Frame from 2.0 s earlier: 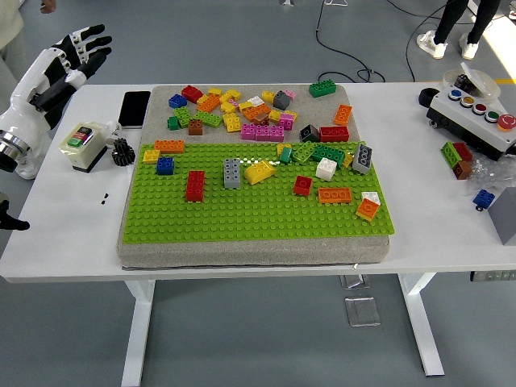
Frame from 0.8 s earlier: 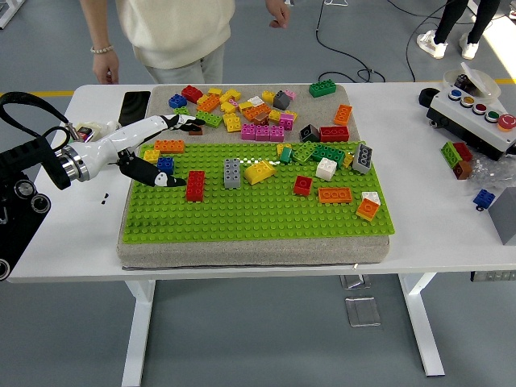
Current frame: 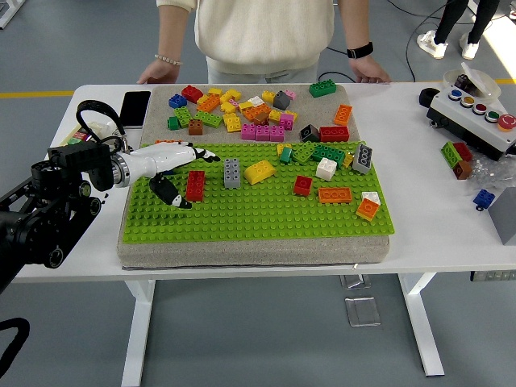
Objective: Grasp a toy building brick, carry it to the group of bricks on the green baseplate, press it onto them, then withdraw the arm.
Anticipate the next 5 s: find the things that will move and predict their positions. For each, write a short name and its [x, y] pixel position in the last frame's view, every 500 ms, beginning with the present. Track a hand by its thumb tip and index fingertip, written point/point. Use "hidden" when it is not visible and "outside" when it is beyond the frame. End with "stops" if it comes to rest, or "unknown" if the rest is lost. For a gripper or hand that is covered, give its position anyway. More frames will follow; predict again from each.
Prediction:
white and black robot hand: [192, 206]/[220, 160] [186, 206]/[214, 160] [185, 205]/[211, 160] [186, 204]/[209, 163] [186, 205]/[206, 170] [187, 204]/[205, 169] [189, 205]/[205, 169] [194, 203]/[204, 169] [194, 202]/[202, 173] [196, 198]/[206, 172] [194, 204]/[204, 177]

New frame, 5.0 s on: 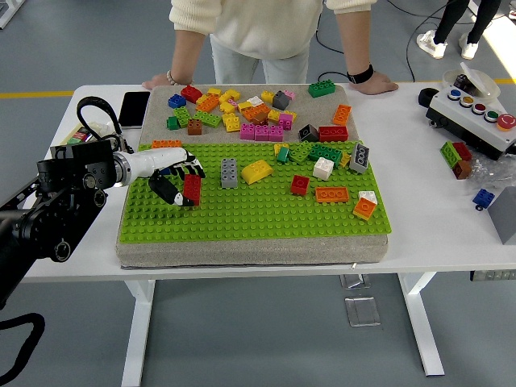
long red brick: [192, 190] [187, 196] [186, 201] [188, 206] [189, 206] [189, 206] [189, 206] [189, 206] [189, 208] stops
white and black robot hand: [194, 204]/[204, 177] [190, 209]/[200, 183] [189, 214]/[199, 188] [193, 217]/[202, 183] [196, 212]/[206, 173] [196, 207]/[205, 165] [189, 217]/[196, 181] [189, 223]/[196, 188] [193, 225]/[197, 192] [194, 227]/[199, 193] [197, 221]/[201, 188]
human hand on the right: [352, 84]/[364, 92] [352, 84]/[364, 92] [357, 95]/[369, 106] [354, 137]/[370, 146] [352, 147]/[371, 156] [353, 147]/[370, 156] [368, 138]/[383, 151] [244, 111]/[246, 135] [227, 123]/[239, 152] stops

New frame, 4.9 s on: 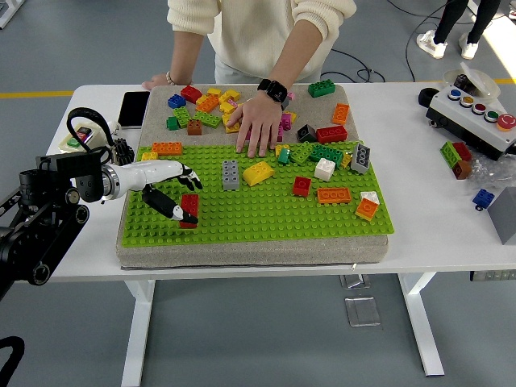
white and black robot hand: [198, 221]/[202, 189] [193, 223]/[200, 184] [192, 221]/[206, 172] [188, 221]/[208, 168] [186, 224]/[209, 170] [189, 226]/[212, 171] [191, 225]/[214, 169] [191, 223]/[214, 168] [191, 213]/[211, 158] [196, 223]/[201, 184] [197, 234]/[193, 207]

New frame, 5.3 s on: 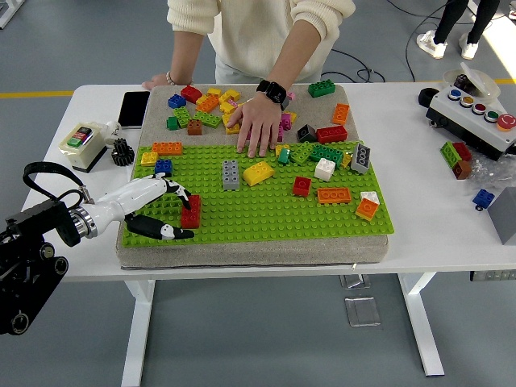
long grey brick: [231, 175] [231, 175] [231, 175] [231, 175] [231, 175] [231, 175] [231, 175] [231, 175] [231, 175] [231, 175] [213, 174]
white and black robot hand: [194, 235]/[190, 209] [191, 231]/[185, 206] [194, 228]/[189, 206] [198, 229]/[192, 208] [200, 229]/[193, 209] [200, 230]/[194, 209] [199, 231]/[193, 210] [202, 215]/[197, 193] [209, 195]/[207, 160] [198, 184]/[206, 126] [189, 171]/[199, 115]
human hand on the right: [227, 126]/[239, 152] [227, 126]/[239, 152] [227, 126]/[239, 152] [227, 126]/[239, 152] [227, 126]/[239, 152] [227, 126]/[239, 152] [227, 127]/[239, 152] [226, 119]/[240, 150] [231, 104]/[238, 136] [233, 139]/[233, 168] [215, 157]/[213, 187]

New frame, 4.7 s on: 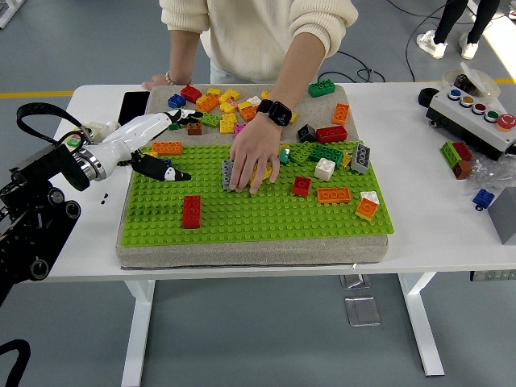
long grey brick: [231, 175] [202, 173] [219, 181] stops
white and black robot hand: [191, 177]/[202, 115] [188, 167]/[196, 114] [186, 150]/[193, 116] [185, 140]/[194, 111] [183, 130]/[196, 112] [189, 146]/[203, 123] [205, 191]/[216, 144] [210, 193]/[221, 148] [216, 196]/[227, 152] [220, 198]/[229, 154] [220, 202]/[228, 157]
human hand on the right: [231, 159]/[231, 189] [204, 156]/[201, 186] [220, 164]/[221, 193] [223, 160]/[224, 188] [255, 121]/[266, 136] [377, 66]/[390, 69] [357, 83]/[375, 90] [356, 86]/[373, 94] [357, 87]/[373, 95] [357, 87]/[373, 95] [333, 89]/[341, 101]

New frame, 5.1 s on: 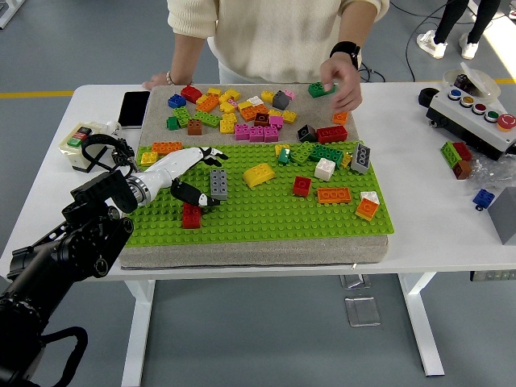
long grey brick: [218, 185] [218, 185] [218, 186] [218, 189] [217, 189] [217, 189] [217, 191] [218, 190] [216, 179] [211, 181] [205, 186]
white and black robot hand: [220, 202]/[228, 158] [218, 203]/[226, 160] [218, 202]/[226, 158] [217, 202]/[225, 157] [215, 208]/[223, 164] [217, 207]/[224, 164] [220, 206]/[224, 175] [223, 203]/[223, 177] [220, 193]/[219, 168] [214, 196]/[214, 170] [208, 200]/[208, 175]
human hand on the right: [327, 90]/[333, 102] [232, 164]/[234, 193] [226, 171]/[227, 198] [225, 177]/[225, 202] [347, 102]/[364, 114] [355, 81]/[372, 85] [355, 85]/[372, 94] stops

